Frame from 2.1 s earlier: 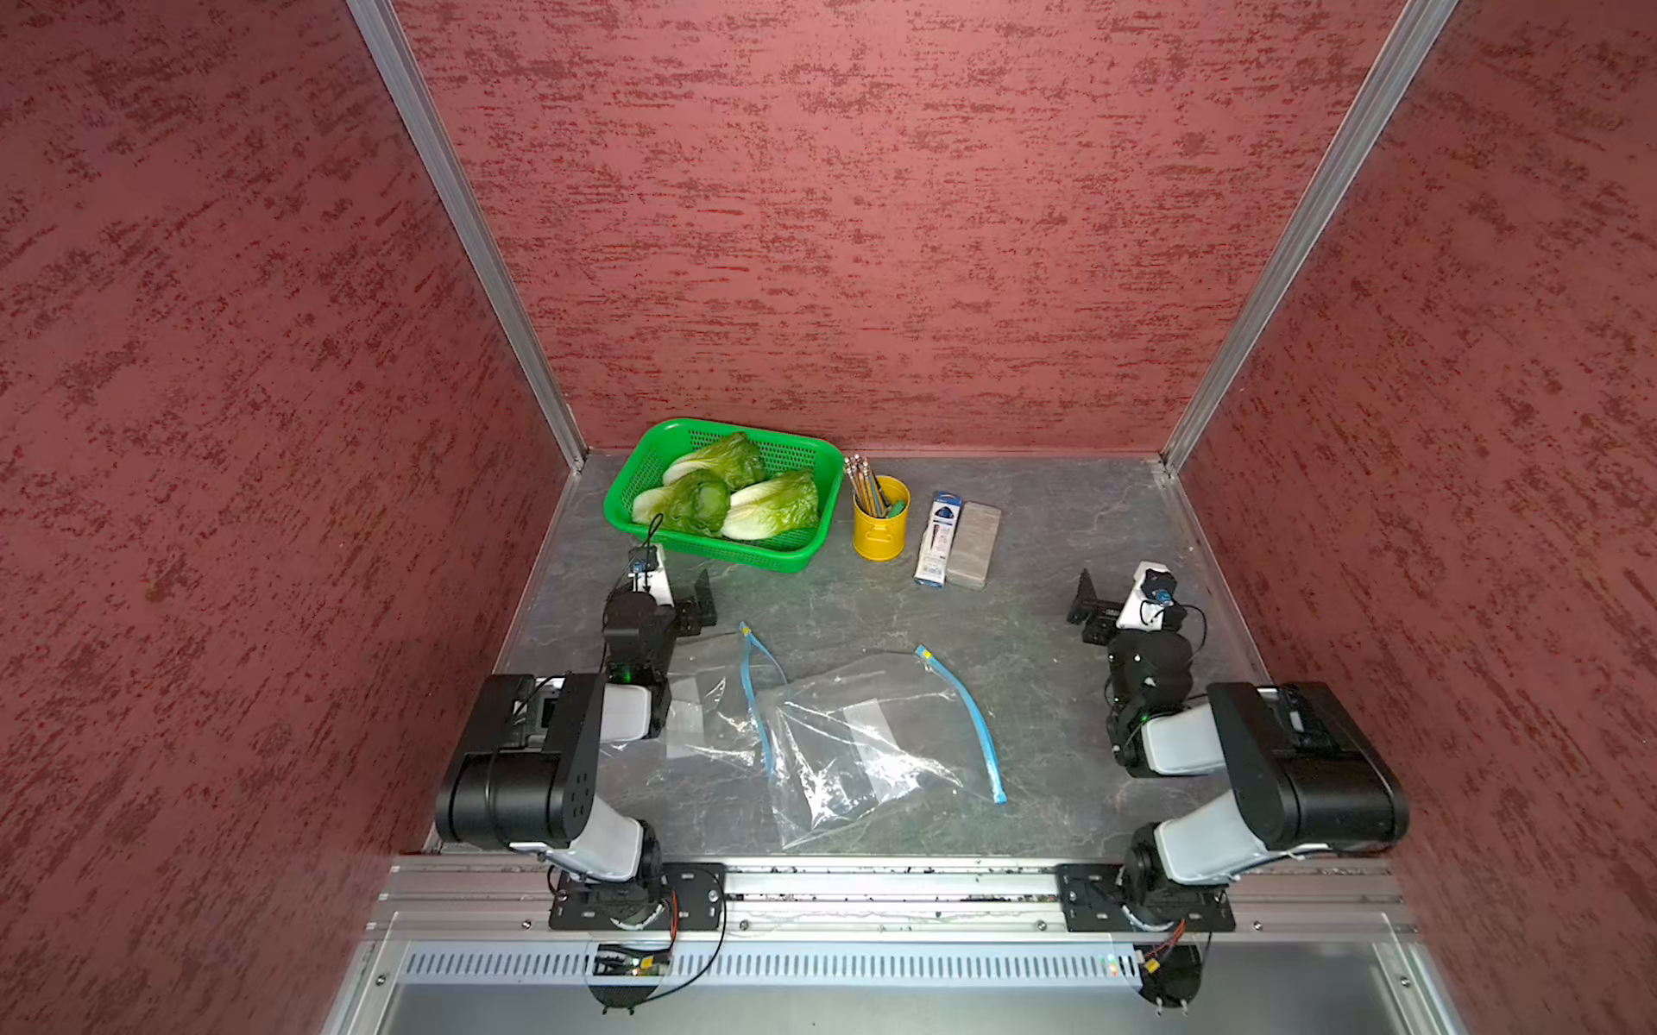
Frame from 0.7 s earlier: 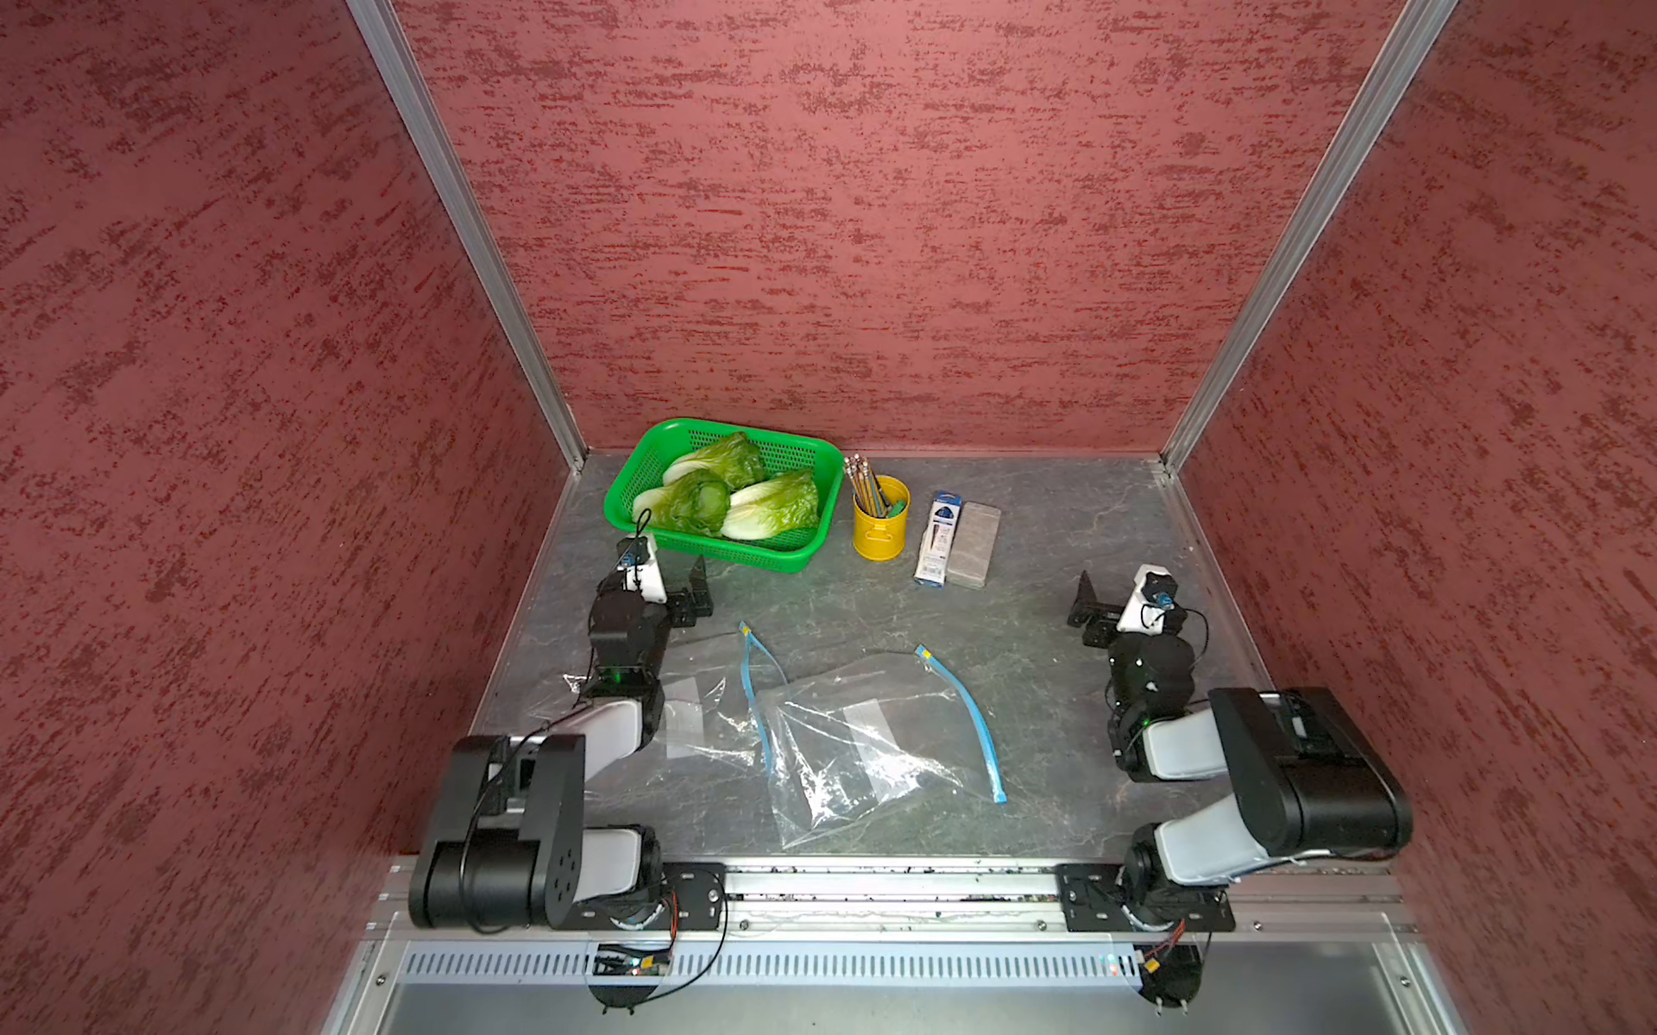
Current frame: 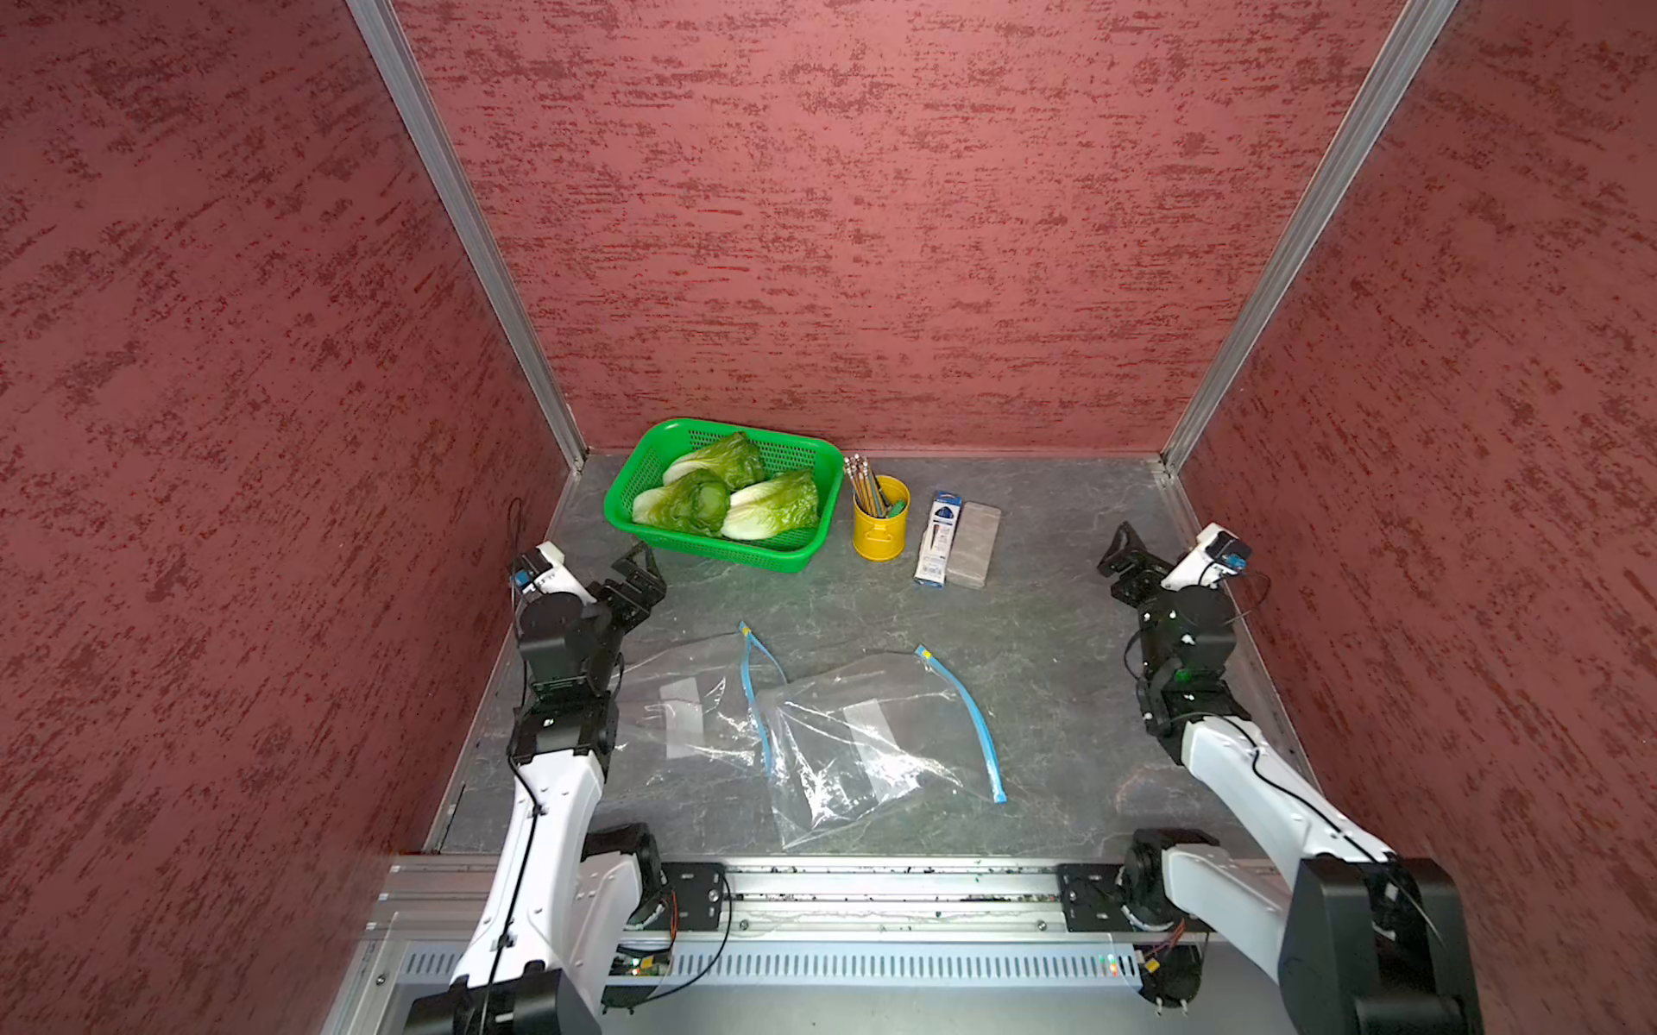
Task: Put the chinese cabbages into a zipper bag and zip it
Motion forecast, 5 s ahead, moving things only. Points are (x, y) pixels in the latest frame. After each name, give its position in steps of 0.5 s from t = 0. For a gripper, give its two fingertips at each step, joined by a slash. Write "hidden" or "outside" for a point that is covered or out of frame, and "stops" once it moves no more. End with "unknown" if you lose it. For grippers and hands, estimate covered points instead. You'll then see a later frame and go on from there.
clear zipper bag with blue zip: (660, 704) (660, 704) (660, 704) (660, 704) (660, 704) (660, 704) (665, 701) (685, 685) (695, 665) (720, 646) (732, 639)
clear zipper bag with blue zip: (878, 743) (878, 743) (884, 743) (927, 737) (924, 722) stops
robot's left gripper: (602, 582)/(647, 547) (694, 636)/(748, 607) (753, 706)/(812, 684) (821, 697)/(877, 679) (753, 651)/(817, 629) (719, 684)/(771, 673) (739, 681)/(770, 677) (752, 666)/(757, 665) (746, 630)/(746, 630) (759, 621)/(759, 621) (759, 609)/(759, 609)
robot's right gripper: (1124, 525)/(1179, 555) (1059, 542)/(1105, 570) (969, 591)/(1017, 608) (958, 576)/(1006, 594) (946, 550)/(992, 566) (907, 568)/(951, 580) (903, 565)/(946, 577) (897, 559)/(939, 570) (862, 552)/(904, 560) (799, 586)/(850, 585) (807, 604)/(838, 602)

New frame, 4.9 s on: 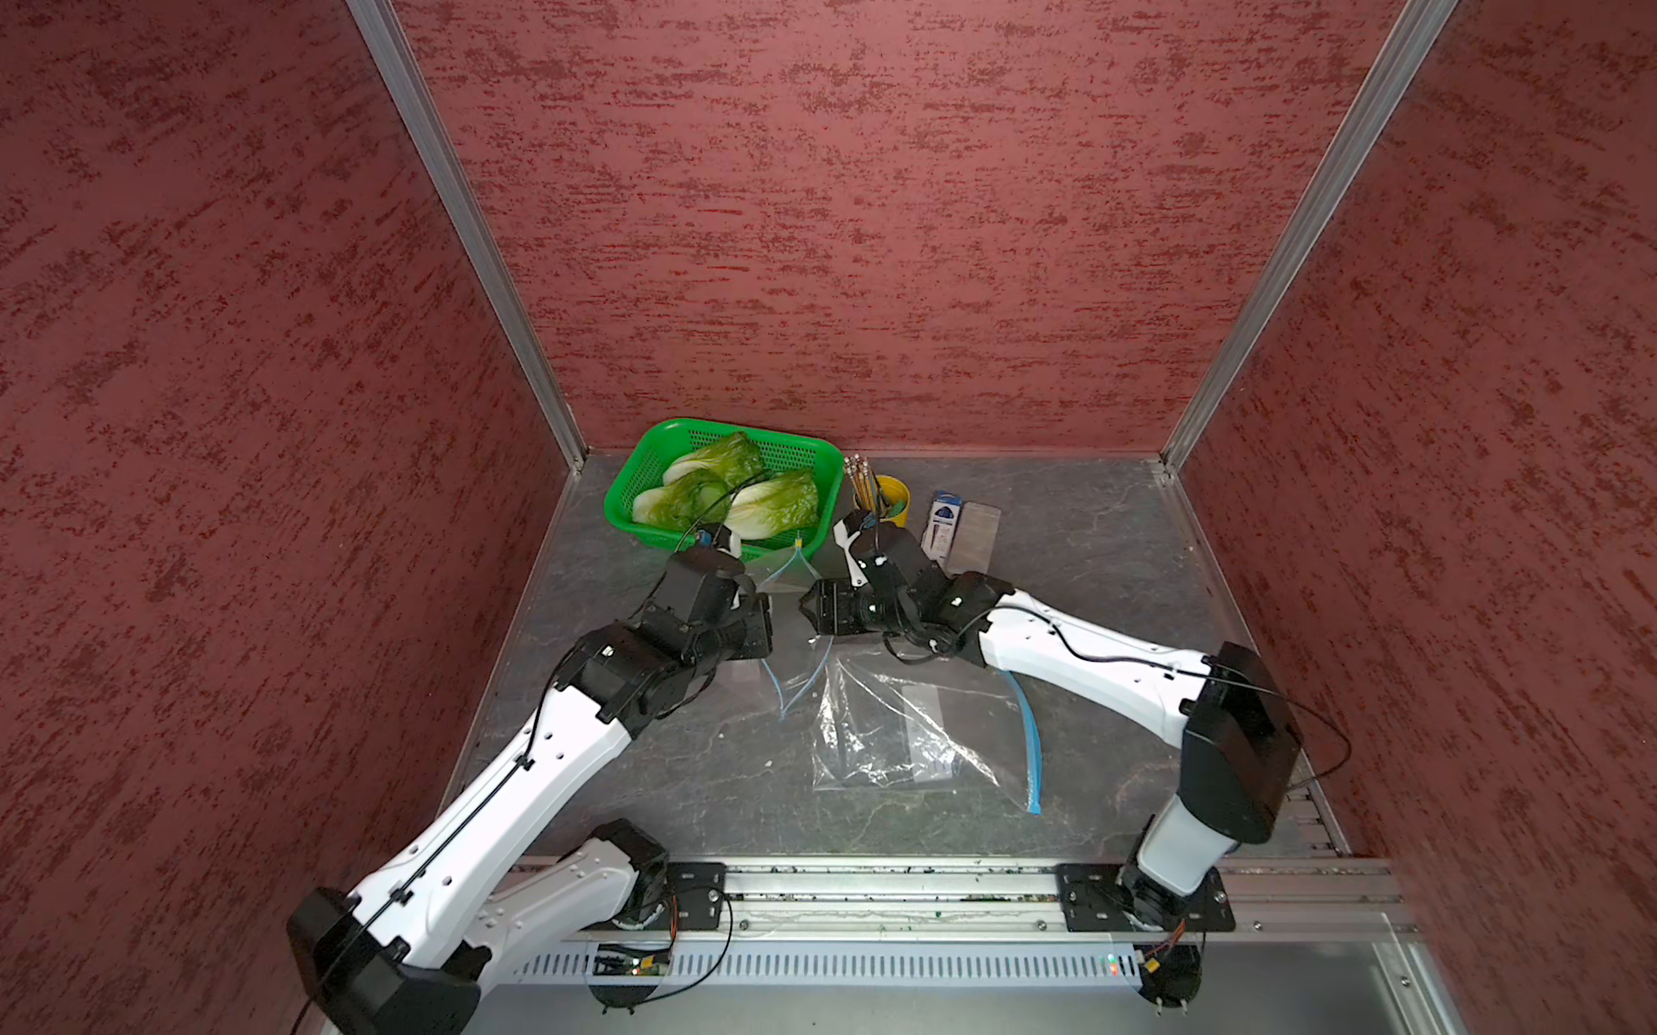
clear zipper bag with blue zip: (730, 642) (738, 629) (728, 642) (728, 642) (728, 642) (725, 637) (725, 637) (725, 635) (722, 629) (720, 622) (695, 625)
robot's left gripper: (759, 611)/(759, 611) (744, 583)/(744, 583) (754, 600)/(754, 600) (756, 601)/(756, 601) (763, 605)/(763, 605) (750, 625)/(785, 621) (739, 633)/(761, 630) (745, 613)/(745, 613) (743, 593)/(743, 593) (724, 584)/(724, 584) (695, 602)/(695, 602)
robot's right gripper: (801, 605)/(839, 602) (825, 603)/(851, 601) (797, 590)/(837, 585) (804, 602)/(828, 600) (807, 604)/(808, 604) (797, 600)/(798, 600) (796, 598)/(796, 598) (804, 601)/(804, 601) (797, 604)/(815, 603) (795, 599)/(819, 595) (767, 550)/(810, 546)

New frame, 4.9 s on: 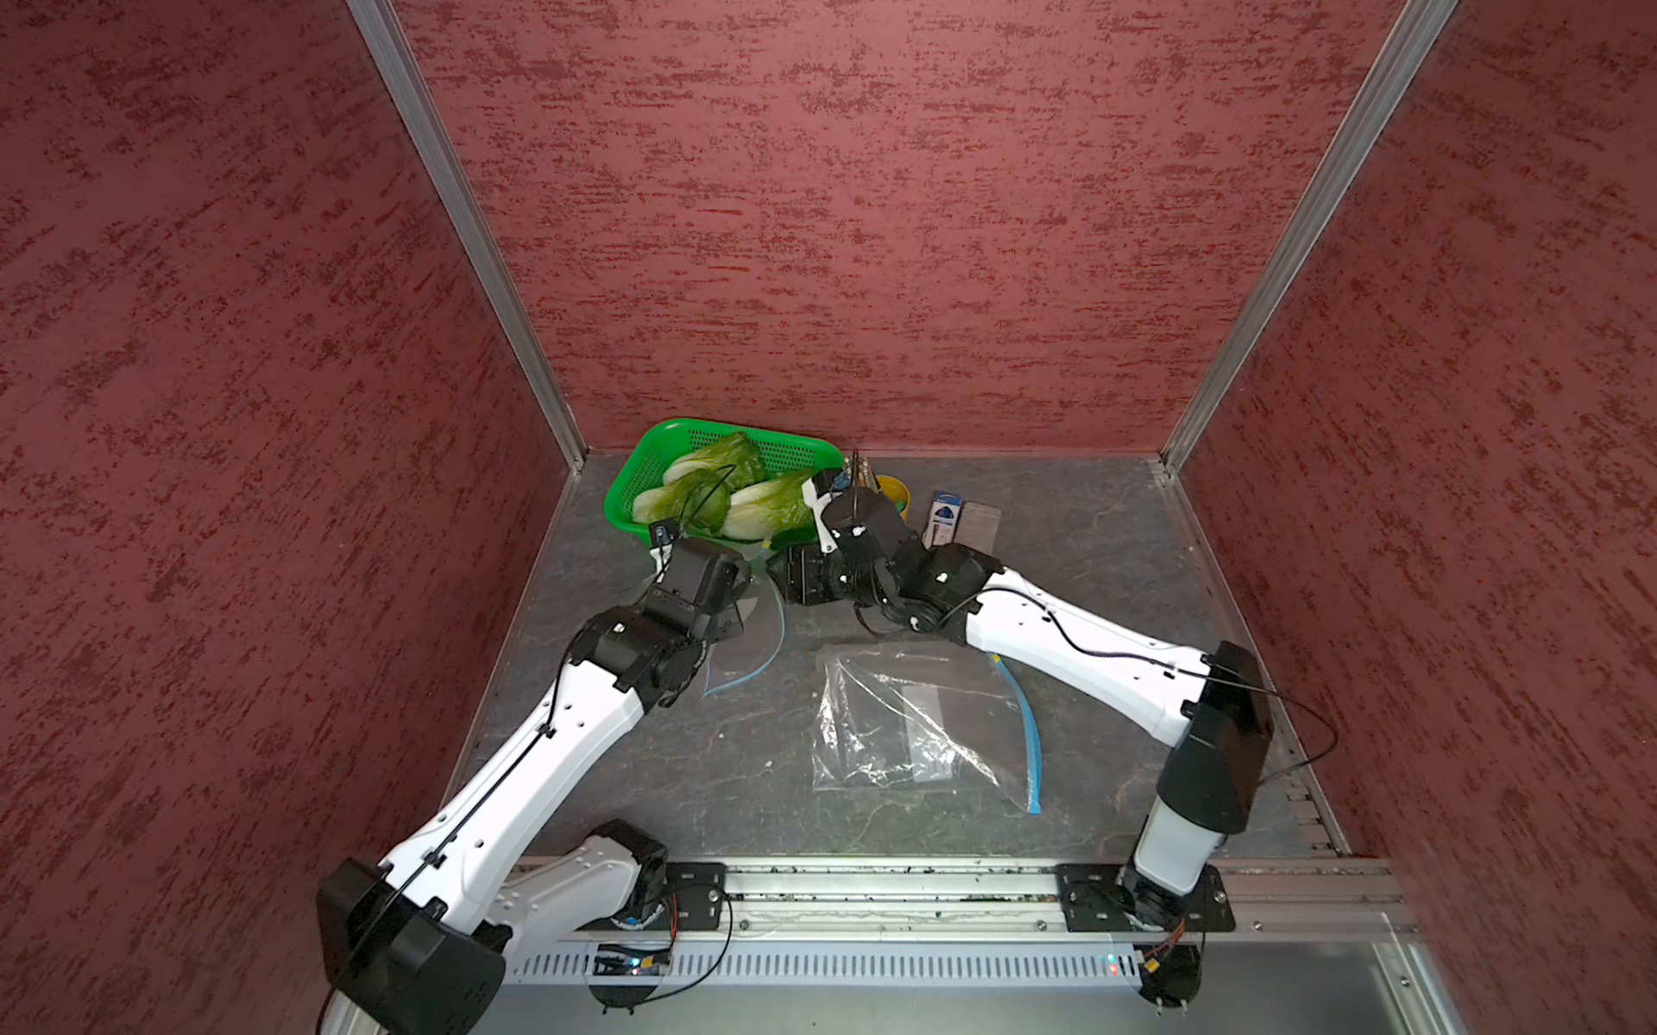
green plastic basket: (725, 492) (725, 492) (725, 492) (721, 492) (722, 494) (739, 502) (774, 517) (811, 525) (835, 529) stops
chinese cabbage: (684, 502) (684, 502) (684, 502) (684, 502) (684, 502) (702, 512) (732, 534) (769, 544) (792, 549) stops
chinese cabbage: (717, 466) (717, 466) (717, 466) (717, 466) (717, 466) (727, 474) (751, 491) (784, 499) (805, 502) stops
chinese cabbage: (771, 507) (771, 507) (767, 509) (766, 510) (768, 510) (788, 514) (823, 527) (861, 533) (883, 536) stops
clear zipper bag with blue zip: (699, 626) (677, 622) (667, 621) (663, 623) (663, 624) (663, 624) (663, 624) (669, 624) (678, 623) (692, 622) (709, 625)
yellow pencil cup: (880, 517) (880, 517) (880, 517) (880, 517) (880, 517) (886, 517) (917, 520) (954, 525) (978, 529) stops
blue and white box: (937, 538) (937, 538) (937, 538) (937, 538) (937, 538) (939, 538) (954, 540) (986, 544) (1009, 547) stops
gray rectangular case: (973, 543) (973, 543) (973, 543) (973, 543) (973, 543) (973, 543) (988, 543) (1020, 545) (1042, 546) stops
robot's left gripper: (702, 602)/(702, 602) (670, 601)/(670, 601) (659, 601)/(659, 601) (657, 605)/(657, 605) (655, 607)/(655, 607) (653, 606)/(653, 606) (653, 607)/(653, 607) (660, 611)/(660, 611) (673, 610)/(673, 610) (695, 612)/(695, 612) (710, 610)/(710, 610)
robot's right gripper: (768, 565)/(807, 560) (788, 500)/(828, 507) (799, 517)/(832, 525) (808, 519)/(838, 526) (816, 525)/(836, 530) (843, 527)/(857, 531) (882, 541)/(895, 544) (922, 549)/(935, 553) (943, 550)/(965, 557) (906, 517)/(938, 525) (821, 526)/(857, 529)

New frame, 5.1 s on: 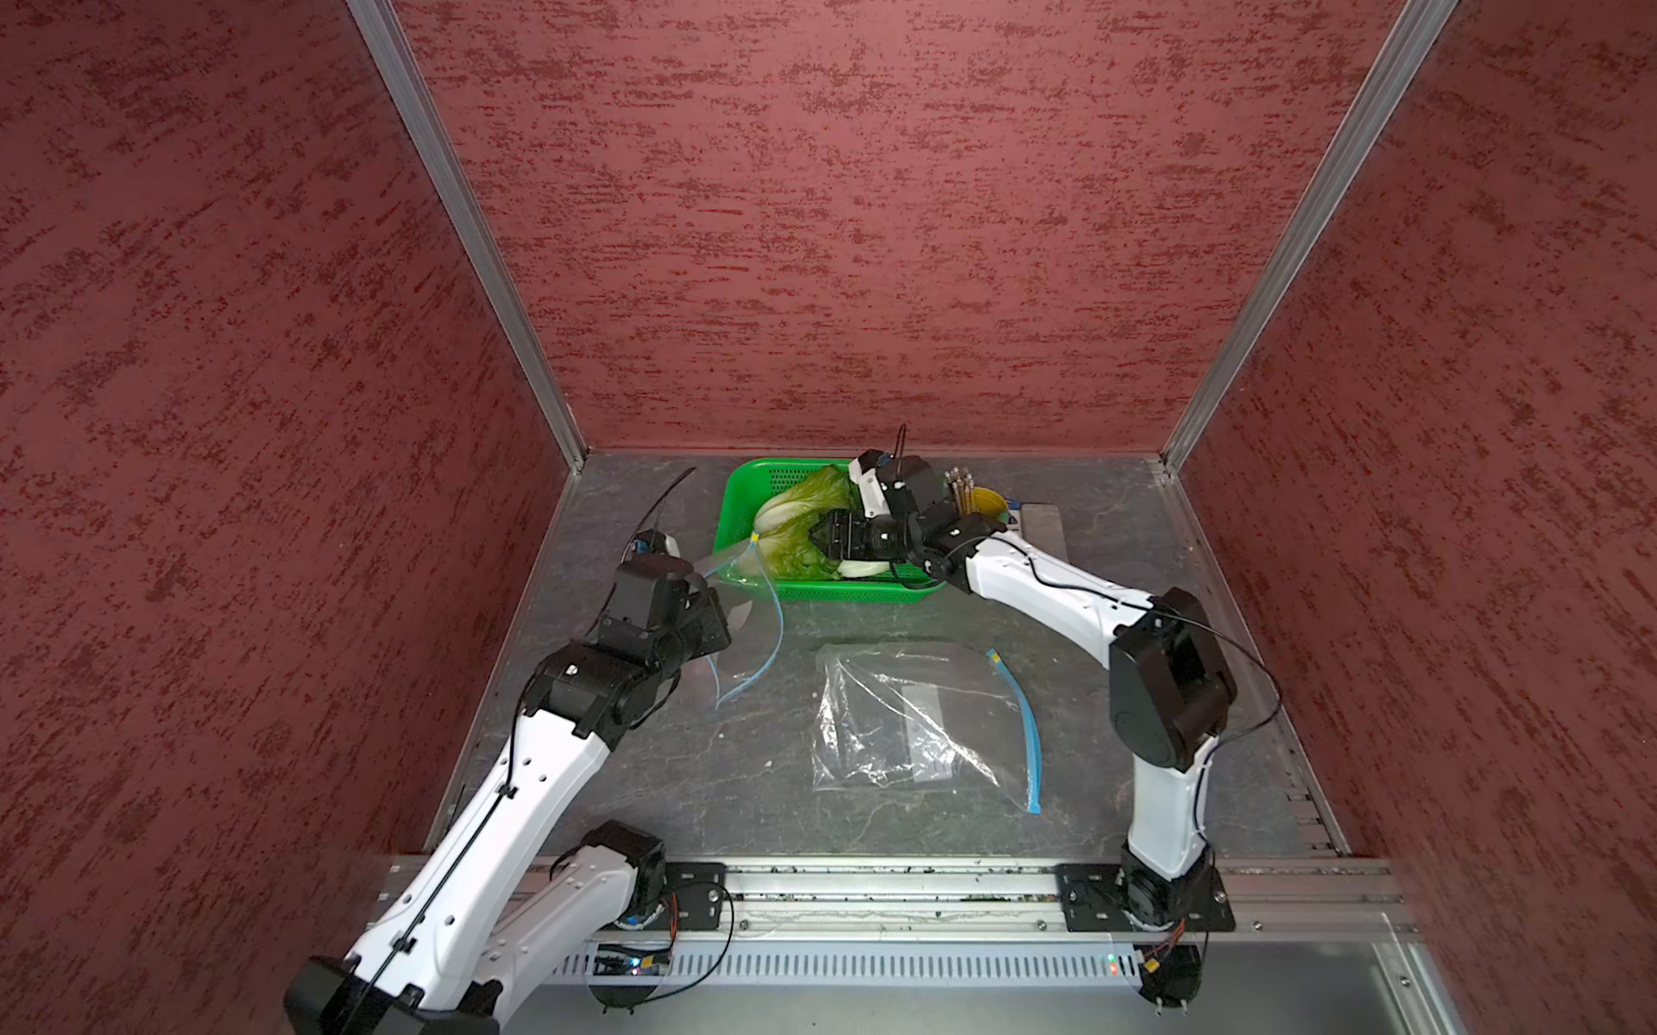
chinese cabbage: (795, 549) (796, 547) (797, 545) (799, 536) (852, 496) (890, 484) (872, 520) (842, 565) (832, 593) (810, 606) (797, 612)
clear zipper bag with blue zip: (712, 626) (713, 626) (714, 626) (711, 626) (720, 628) (745, 629) (755, 627) (760, 624) (761, 615) stops
robot's left gripper: (710, 609)/(710, 609) (714, 607)/(714, 607) (714, 605)/(714, 605) (707, 609)/(707, 609) (714, 614)/(714, 614) (742, 610)/(742, 610) (756, 611)/(756, 611) (754, 607)/(754, 607) (753, 587)/(753, 587) (764, 581)/(764, 581) (767, 578)/(767, 578)
robot's right gripper: (810, 533)/(847, 535) (790, 542)/(821, 544) (794, 542)/(806, 542) (798, 526)/(802, 526) (862, 480)/(865, 480) (911, 482)/(913, 482) (891, 527)/(893, 526) (865, 569)/(867, 567) (851, 601)/(853, 599) (815, 607)/(817, 605) (806, 612)/(808, 610)

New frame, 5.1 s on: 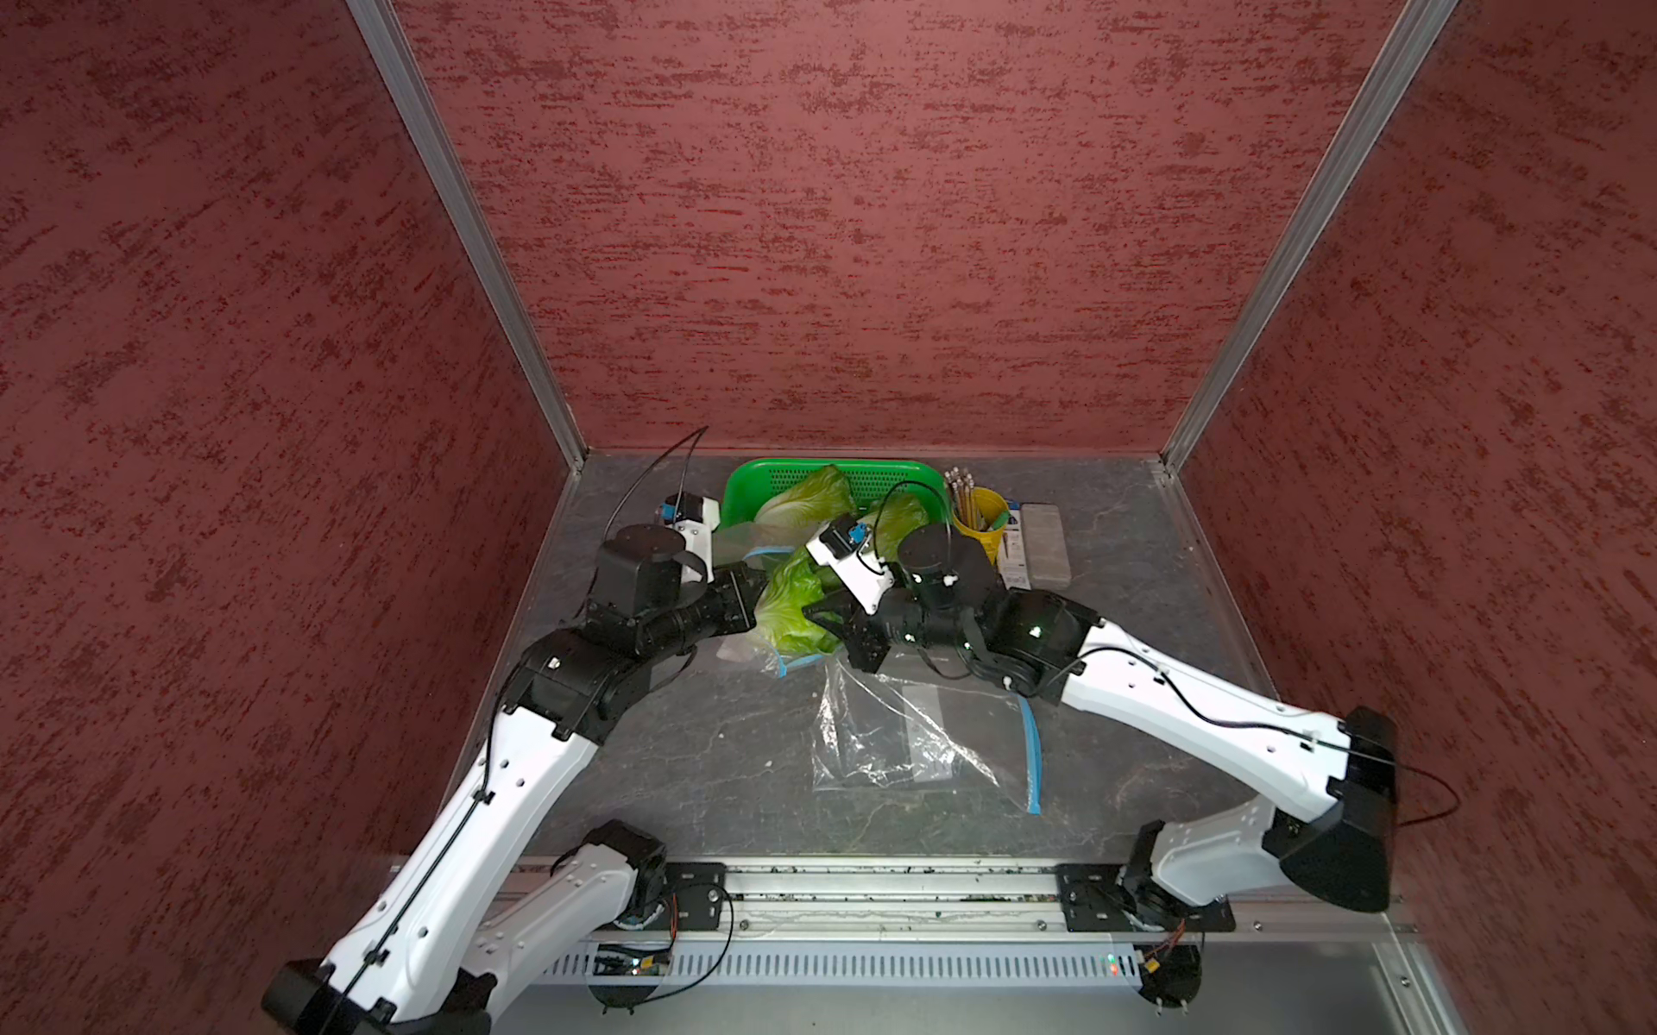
chinese cabbage: (795, 613) (784, 618) (766, 637) (764, 631) (764, 631) (762, 631) (763, 627) (768, 616) (781, 636) (727, 652) (673, 664)
clear zipper bag with blue zip: (764, 605) (762, 608) (764, 621) (761, 616) (759, 616) (759, 616) (757, 605) (752, 577) (763, 590) (725, 608) (697, 630)
robot's left gripper: (767, 577)/(767, 577) (768, 570)/(768, 570) (754, 572)/(754, 572) (742, 568)/(742, 568) (740, 571)/(740, 571) (740, 571)/(740, 571) (724, 577)/(724, 577) (691, 543)/(691, 543) (693, 554)/(693, 554) (643, 559)/(643, 559) (691, 600)/(691, 600)
robot's right gripper: (803, 615)/(805, 612) (783, 630)/(790, 621) (803, 596)/(828, 570) (820, 614)/(841, 609) (808, 657)/(819, 655) (805, 660)/(811, 660) (796, 640)/(797, 640) (780, 533)/(781, 533) (784, 534)/(784, 534) (751, 554)/(752, 554) (768, 600)/(771, 600)

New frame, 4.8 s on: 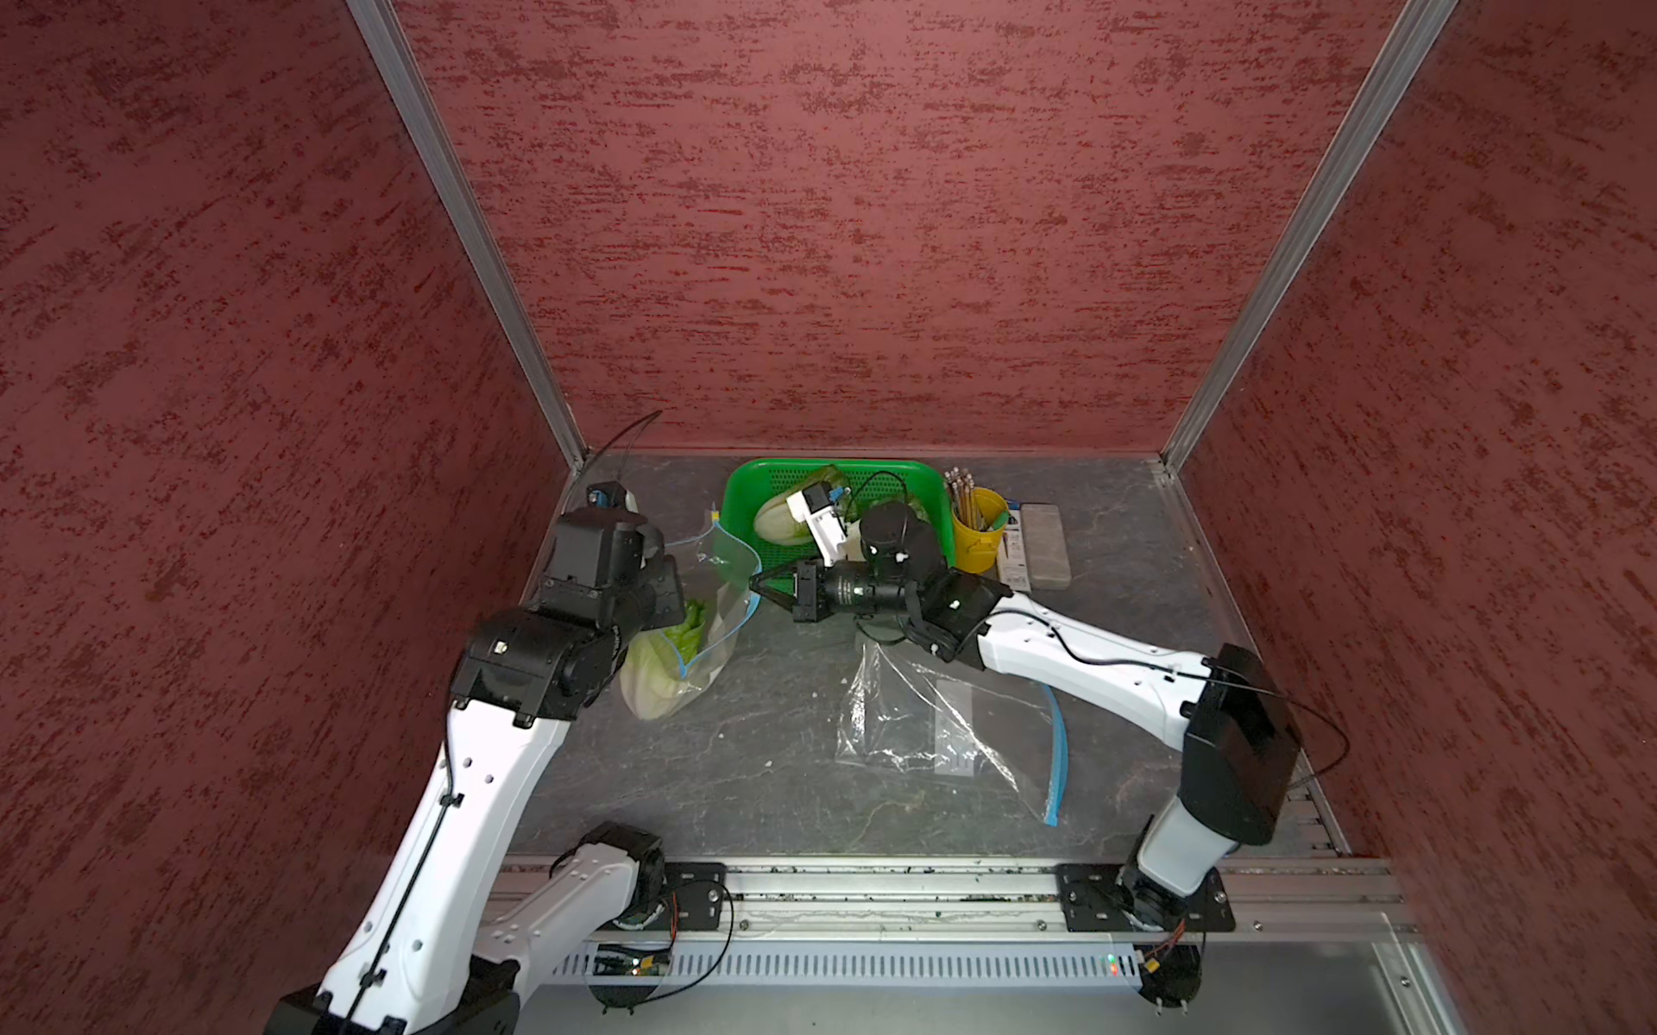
chinese cabbage: (880, 538) (880, 538) (880, 538) (880, 538) (880, 538) (880, 538) (880, 538) (847, 550) stops
clear zipper bag with blue zip: (686, 624) (712, 639) (717, 639) (725, 639) stops
robot's left gripper: (655, 576)/(655, 576) (717, 599)/(717, 599) (717, 601)/(717, 601) (731, 600)/(731, 600) stops
robot's right gripper: (752, 579)/(753, 579) (777, 607)/(789, 605) (807, 540)/(839, 534) (858, 507)/(898, 509) (887, 494)/(929, 501) (886, 493)/(928, 500) (880, 508)/(921, 514) (848, 531)/(888, 535) (884, 510)/(924, 519) (867, 523)/(905, 532) (852, 537)/(884, 548)

